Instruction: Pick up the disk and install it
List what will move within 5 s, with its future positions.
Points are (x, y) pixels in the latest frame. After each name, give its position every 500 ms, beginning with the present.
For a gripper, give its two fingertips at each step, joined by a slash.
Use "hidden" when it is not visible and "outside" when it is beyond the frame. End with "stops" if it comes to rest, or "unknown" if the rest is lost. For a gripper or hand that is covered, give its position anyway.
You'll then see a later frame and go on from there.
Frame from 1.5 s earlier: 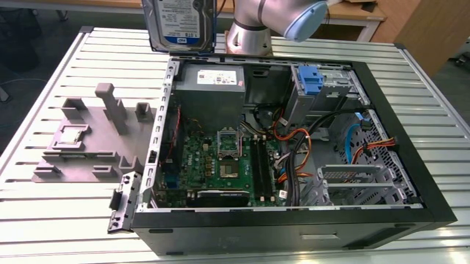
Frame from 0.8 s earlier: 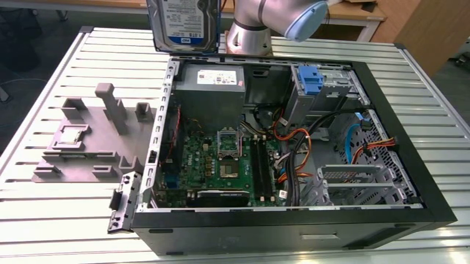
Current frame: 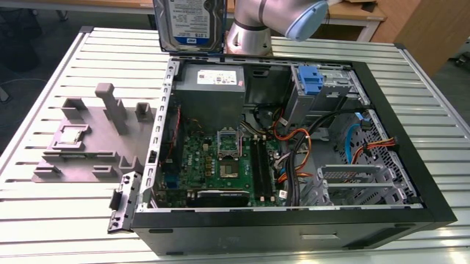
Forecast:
hard disk in blue caddy: (190, 14) (193, 14) (196, 14) (198, 15) stops

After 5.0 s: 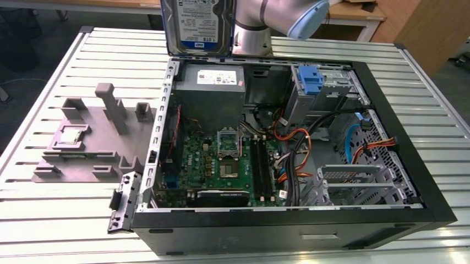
hard disk in blue caddy: (199, 18) (199, 18) (199, 19) (199, 19) (199, 20) (199, 21) (199, 21) (199, 21) (199, 21) (202, 22) (210, 24)

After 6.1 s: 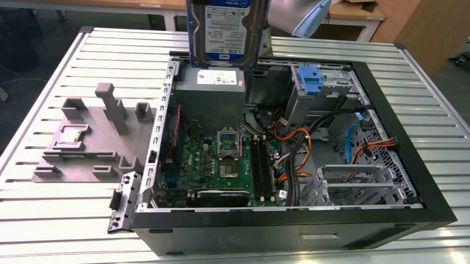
hard disk in blue caddy: (226, 27) (235, 29) (239, 31) (242, 34) (245, 36) (248, 37) (250, 38) (252, 39) stops
gripper: outside/(201, 3) outside/(214, 5) outside/(215, 9) (218, 3)/(217, 13) (221, 4)/(220, 14) (225, 6)/(224, 17) (226, 8)/(226, 18) (228, 8)/(227, 19) (228, 9)/(228, 19) (229, 10)/(228, 21) (231, 12)/(230, 23)

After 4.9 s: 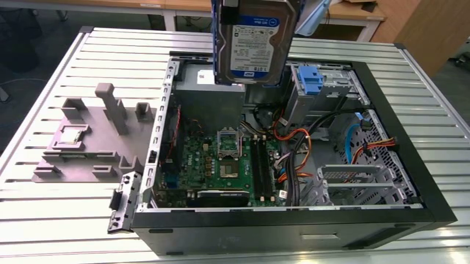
hard disk in blue caddy: (254, 41) (255, 42) (256, 42) (257, 43) (257, 43) (257, 44) (258, 47) (260, 51) (268, 53) (278, 54) (282, 56)
gripper: (230, 12)/(230, 23) (232, 13)/(232, 24) (233, 13)/(232, 24) (233, 13)/(232, 24) (233, 13)/(233, 24) (233, 14)/(233, 25) (233, 17)/(233, 28) (234, 22)/(234, 34) (244, 24)/(244, 36) (254, 24)/(255, 36) (259, 26)/(260, 38)

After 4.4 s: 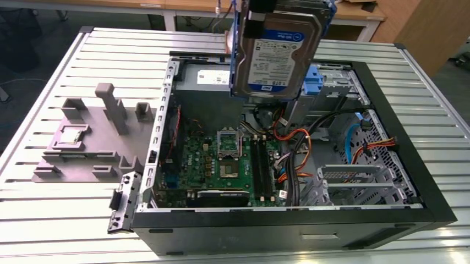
hard disk in blue caddy: (275, 54) (281, 56) (284, 59) (287, 67) (293, 71) (300, 73) (303, 75) (305, 80) (307, 89) (312, 92) (317, 95)
gripper: (252, 24)/(253, 36) (259, 25)/(260, 37) (260, 30)/(261, 42) (262, 38)/(263, 51) (268, 43)/(270, 56) (275, 45)/(277, 58) (277, 46)/(279, 60) (279, 52)/(281, 66) (281, 60)/(283, 75) (284, 65)/(287, 80) (291, 68)/(294, 83)

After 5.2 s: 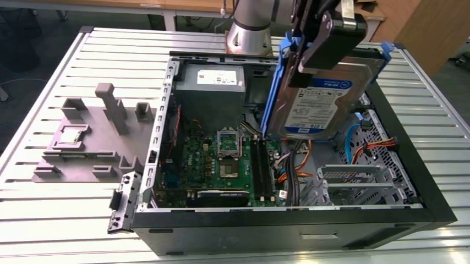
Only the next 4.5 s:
hard disk in blue caddy: (319, 96) (324, 97) (325, 97) (325, 97) (326, 99) (329, 101) (335, 103) (342, 104) (346, 110) (353, 115)
gripper: (293, 68)/(297, 83) (298, 70)/(302, 85) (298, 70)/(302, 85) (298, 70)/(302, 85) (299, 71)/(302, 86) (300, 75)/(304, 90) (306, 76)/(310, 91) (316, 77)/(320, 93) (319, 83)/(324, 99) (326, 90)/(331, 106)

